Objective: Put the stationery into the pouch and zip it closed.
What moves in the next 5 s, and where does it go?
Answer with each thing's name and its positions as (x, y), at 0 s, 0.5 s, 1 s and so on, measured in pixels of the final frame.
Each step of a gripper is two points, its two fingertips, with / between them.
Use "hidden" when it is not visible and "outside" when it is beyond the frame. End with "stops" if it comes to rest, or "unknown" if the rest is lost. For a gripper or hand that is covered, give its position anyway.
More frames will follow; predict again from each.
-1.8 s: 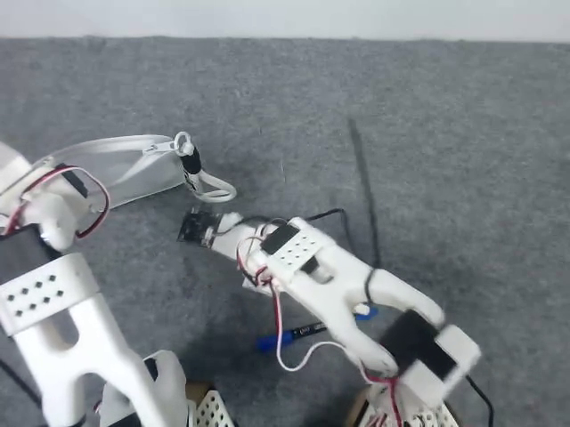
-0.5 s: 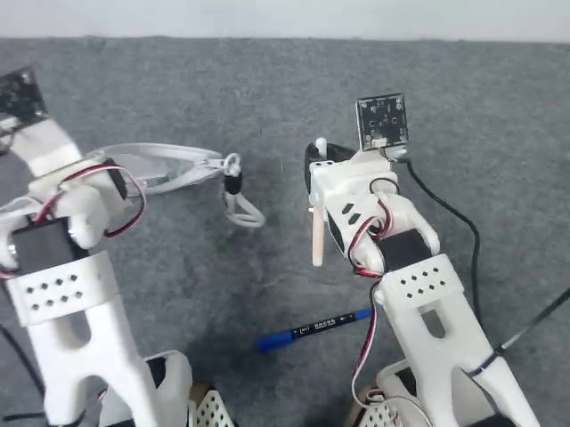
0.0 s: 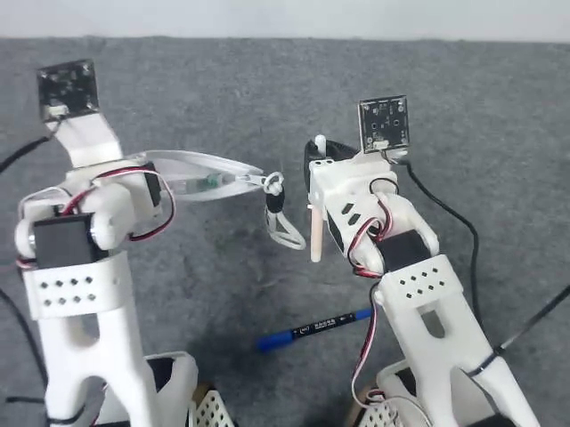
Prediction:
peach and white pen: (318, 198) (319, 195) (294, 215) (273, 228) (273, 225) (259, 227) (256, 209) (248, 190) (222, 187) (197, 185) hidden
right gripper: (311, 142)/(327, 141) (312, 138)/(329, 137) (283, 159)/(301, 156) (263, 181)/(282, 176) (264, 182)/(284, 175) (252, 187)/(272, 178) (256, 181)/(273, 169) (254, 173)/(268, 160) (230, 175)/(242, 163) (205, 177)/(216, 166) (195, 187)/(208, 172)

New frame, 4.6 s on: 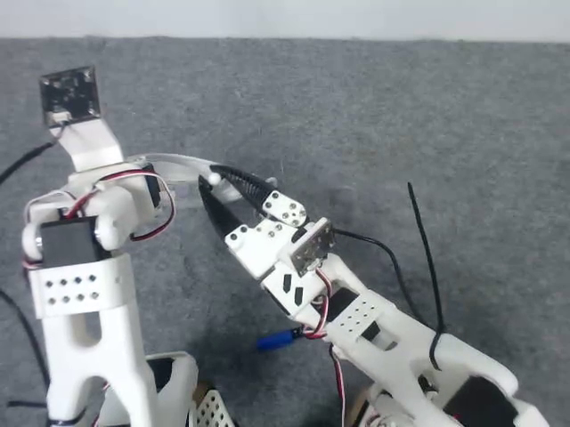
translucent mesh zipper pouch: (173, 178) (173, 181) (173, 185) (171, 186) (165, 184) (158, 182) (149, 182) stops
peach and white pen: (191, 185) hidden hidden hidden hidden (175, 184) (161, 186) stops
left gripper: (145, 170)/(149, 174) (145, 171)/(149, 175) (145, 172)/(149, 176) (142, 173)/(146, 177) (136, 173)/(139, 178) (128, 174)/(131, 178) (117, 175)/(121, 179) stops
right gripper: (200, 177)/(211, 166) (194, 189)/(207, 173) (187, 201)/(203, 180) (197, 213)/(215, 189) (232, 225)/(251, 202) (260, 241)/(280, 218) (265, 279)/(284, 247) (267, 319)/(285, 289) (276, 342)/(289, 316) (284, 342)/(290, 327) (284, 328)/(292, 317)

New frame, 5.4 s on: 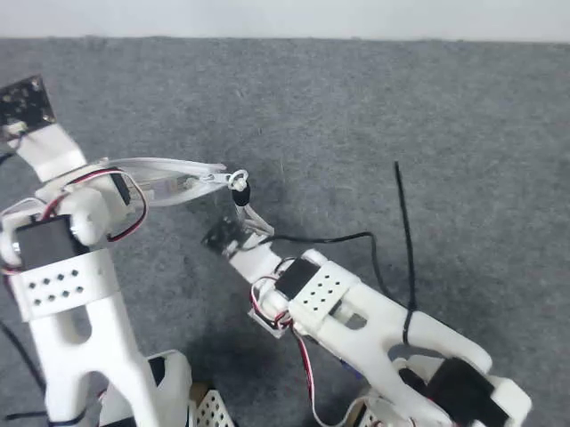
translucent mesh zipper pouch: (147, 182) (147, 182) (161, 183) (195, 184) (223, 185) stops
peach and white pen: (159, 186) (159, 186) (172, 187) (207, 188) (234, 189) stops
blue and black marker: (313, 340) (299, 324) (292, 306) (295, 287) (293, 262) (268, 214) (248, 177) (237, 160) (228, 170) (227, 186) (225, 193)
left gripper: (115, 175)/(118, 180) (115, 175)/(118, 180) (129, 175)/(132, 179) (163, 173)/(165, 178) (190, 172)/(192, 177) (190, 172)/(192, 177) (190, 172)/(192, 177) (190, 172)/(192, 177) (189, 172)/(191, 177) (184, 172)/(187, 178) (183, 173)/(185, 178)
right gripper: (281, 317)/(291, 307) (264, 295)/(276, 285) (259, 274)/(274, 265) (273, 253)/(292, 246) (281, 229)/(305, 222) (267, 189)/(295, 182) (251, 154)/(278, 147) (232, 136)/(253, 130) (227, 153)/(246, 142) (242, 161)/(267, 140) (253, 175)/(268, 163)

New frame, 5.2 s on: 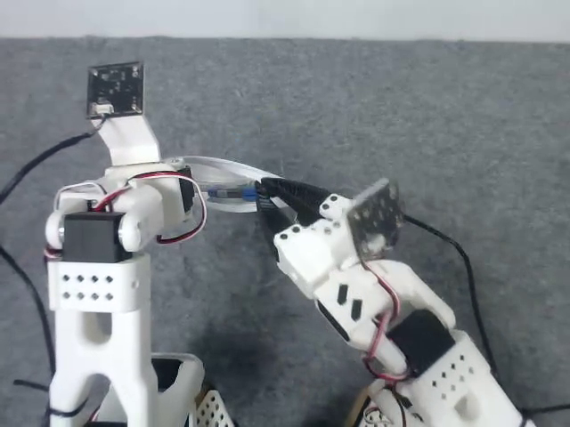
translucent mesh zipper pouch: (218, 184) (219, 185) (219, 186) (206, 184) (183, 178) (178, 177) stops
blue and black marker: (224, 193) (221, 194) (221, 195) (211, 195) (187, 193) (183, 192) stops
left gripper: (183, 173)/(185, 178) (183, 174)/(186, 179) (184, 174)/(187, 180) (171, 173)/(174, 178) (148, 170)/(152, 175) (143, 170)/(147, 174) stops
right gripper: (256, 182)/(263, 179) (251, 191)/(257, 186) (263, 197)/(270, 191) (277, 213)/(288, 203) (273, 234)/(290, 215) (258, 234)/(284, 208) (258, 218)/(285, 196) (259, 209)/(285, 190) (257, 205)/(282, 188) (258, 202)/(279, 187) (257, 206)/(277, 191)

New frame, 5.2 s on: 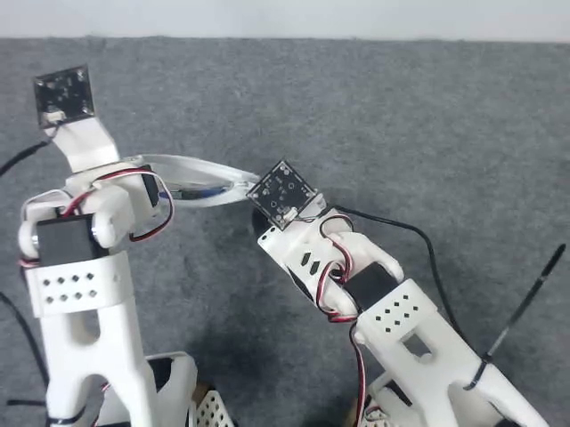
translucent mesh zipper pouch: (178, 180) (178, 179) (178, 179) (178, 179) (179, 180) (184, 187) (205, 189) (244, 181) (276, 187) (296, 202) (312, 208)
blue and black marker: (183, 194) (183, 193) (183, 193) (183, 193) (183, 194) (186, 194) (198, 186) (235, 188) hidden hidden hidden
left gripper: (143, 171)/(147, 175) (143, 171)/(147, 175) (143, 171)/(147, 175) (143, 171)/(147, 175) (144, 171)/(147, 175) (146, 169)/(150, 173) (171, 157)/(175, 161) (240, 151)/(246, 156) (267, 142)/(285, 152) (251, 127)/(288, 145) (236, 123)/(285, 148)
right gripper: (256, 209)/(276, 194) (261, 208)/(278, 197) (262, 197)/(279, 188) (258, 198)/(277, 186) (255, 202)/(275, 187) (254, 221)/(268, 209) (250, 251)/(260, 241) (250, 266)/(258, 257) (251, 268)/(260, 257) (252, 264)/(260, 253) (257, 262)/(269, 246)

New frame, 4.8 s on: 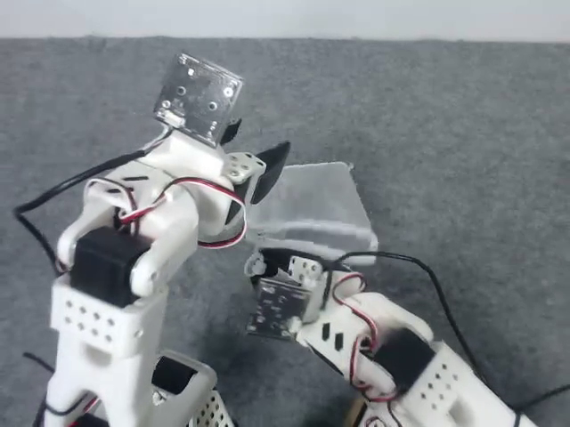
translucent mesh zipper pouch: (308, 212) (318, 202) (325, 194) (328, 189) (331, 185) (330, 184) (330, 184) (330, 177) (330, 171) stops
peach and white pen: hidden hidden (337, 189) (338, 184) (338, 180) (338, 179) (338, 179) (337, 172) (336, 165) (336, 158) (339, 163)
blue and black marker: hidden hidden hidden hidden (335, 175) (334, 174) (334, 174) (332, 168) (330, 161) (328, 155) (332, 158)
left gripper: (241, 118)/(289, 141) (225, 131)/(275, 158) (198, 147)/(247, 174) (211, 167)/(265, 201) (224, 188)/(284, 229) (253, 181)/(307, 226) (272, 188)/(312, 226) (276, 191)/(305, 219) (281, 194)/(299, 213) (286, 197)/(292, 206) (281, 202)/(286, 207)
right gripper: (252, 262)/(261, 250) (267, 259)/(281, 239) (288, 244)/(305, 224) (297, 234)/(316, 217) (307, 225)/(328, 209) (305, 225)/(326, 207) (305, 225)/(326, 207) (313, 216)/(334, 200) (321, 208)/(342, 192) (329, 199)/(350, 184) (343, 191)/(365, 176)

